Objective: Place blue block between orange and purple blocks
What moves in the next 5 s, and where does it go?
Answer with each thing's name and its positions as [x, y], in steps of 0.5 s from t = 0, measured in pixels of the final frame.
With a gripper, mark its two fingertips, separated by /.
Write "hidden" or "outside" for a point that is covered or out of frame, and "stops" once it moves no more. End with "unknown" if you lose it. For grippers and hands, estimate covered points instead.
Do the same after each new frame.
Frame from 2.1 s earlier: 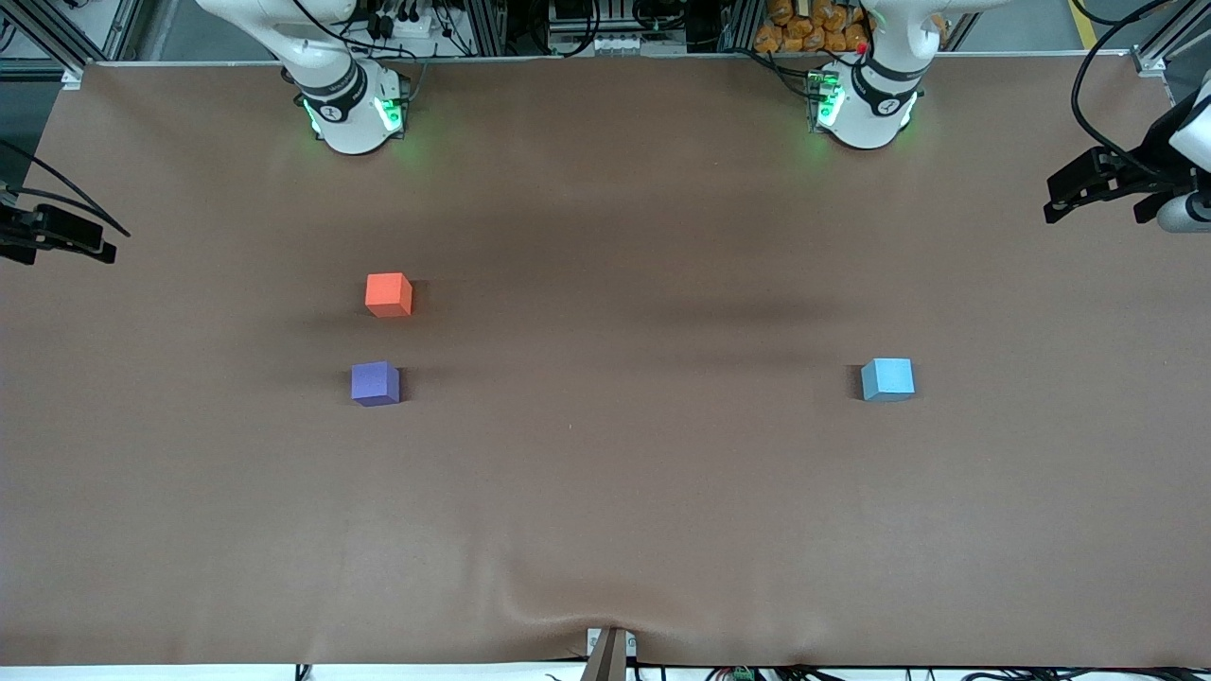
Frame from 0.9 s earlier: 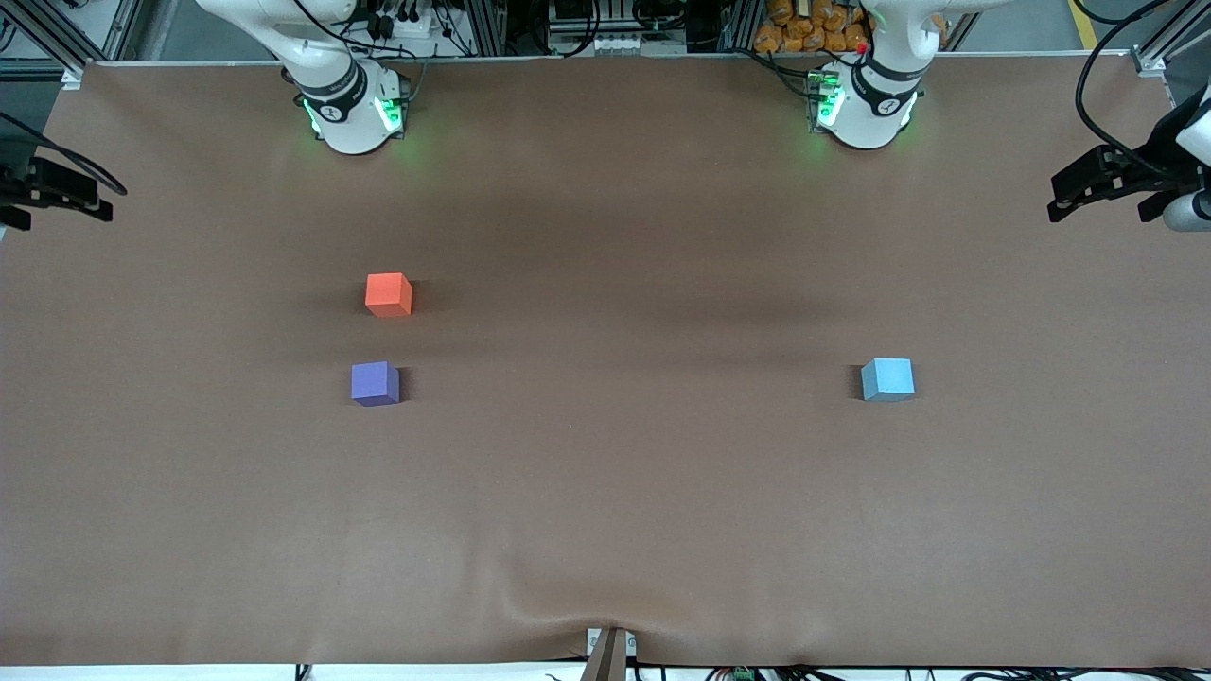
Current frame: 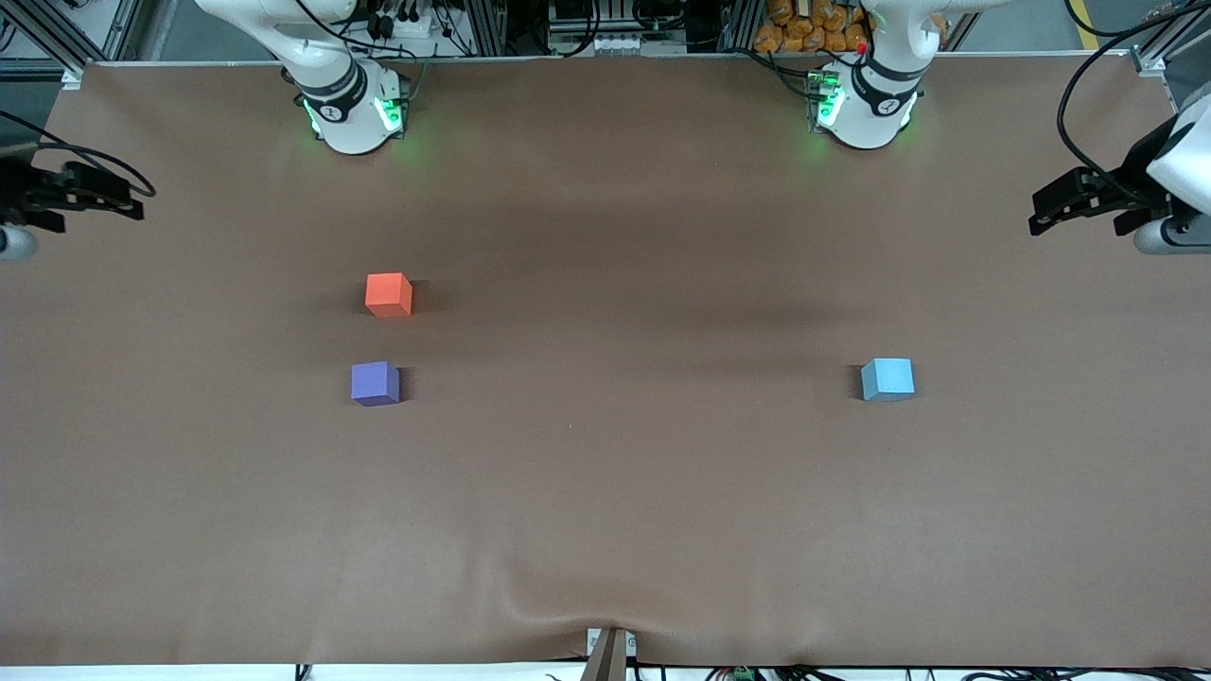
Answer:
light blue block: [887, 378] [887, 378] [887, 378] [887, 379] [886, 380] [886, 380] [848, 388] hidden hidden hidden hidden
robot's left gripper: [1035, 229]/[1113, 228] [995, 279]/[1066, 279] [926, 338]/[984, 339] [889, 368]/[941, 369] [869, 371]/[919, 373] [862, 371]/[903, 373] [830, 377]/[862, 381] [653, 361]/[687, 368] [556, 330]/[587, 338] [533, 332]/[569, 339] [558, 323]/[612, 331]
robot's right gripper: [67, 224]/[139, 212] [91, 230]/[160, 217] [87, 223]/[156, 211] [81, 271]/[149, 261] [27, 268]/[102, 260] [37, 250]/[111, 244] [51, 243]/[127, 235] [145, 260]/[216, 247] [251, 299]/[311, 284] [316, 312]/[373, 295] [400, 332]/[455, 324]

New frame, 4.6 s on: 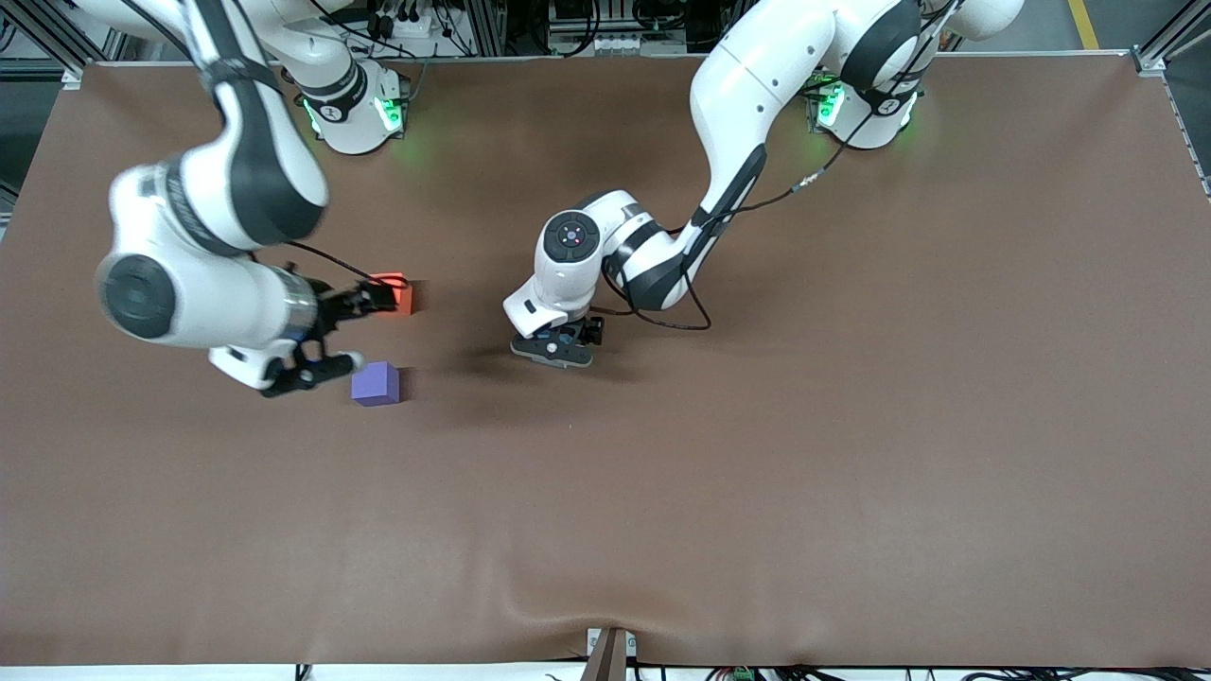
light blue block: hidden hidden hidden [550, 346] [505, 339] [459, 332] [391, 325] [367, 329] [374, 331] [381, 336] [382, 337]
robot's left gripper: [531, 332]/[577, 342] [585, 326]/[642, 330] [760, 359]/[826, 347] [930, 327]/[1004, 308] [1053, 298]/[1132, 284] [1049, 255]/[1127, 241] [1036, 257]/[1115, 248] [1007, 243]/[1088, 241] [998, 241]/[1079, 241] stops
robot's right gripper: [335, 322]/[390, 304] [422, 329]/[476, 328] [489, 334]/[540, 342] [515, 342]/[563, 349] [525, 344]/[559, 350] [458, 338]/[490, 346] [365, 328]/[397, 330] [339, 336]/[369, 334] [356, 338]/[384, 335] [363, 343]/[390, 341] [328, 350]/[379, 346]

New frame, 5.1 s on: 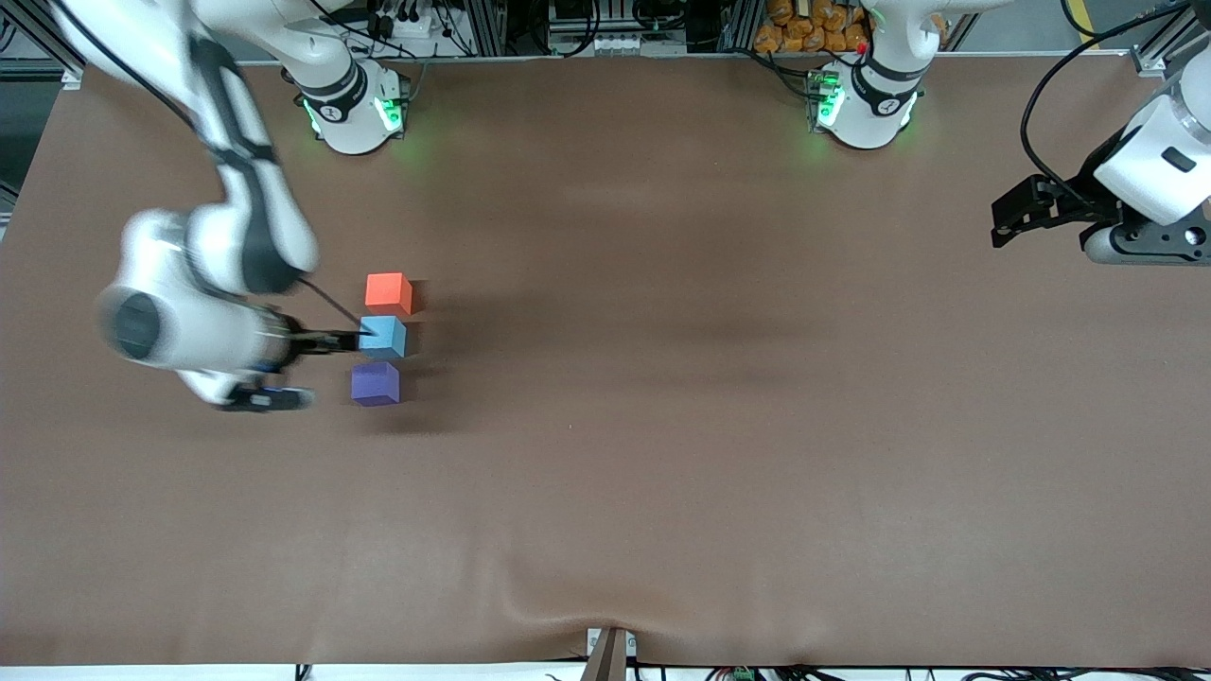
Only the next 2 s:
robot's right gripper: [305, 348]/[357, 345] [93, 272]/[158, 276] [34, 231]/[113, 234] [36, 243]/[115, 245] [37, 241]/[115, 242]

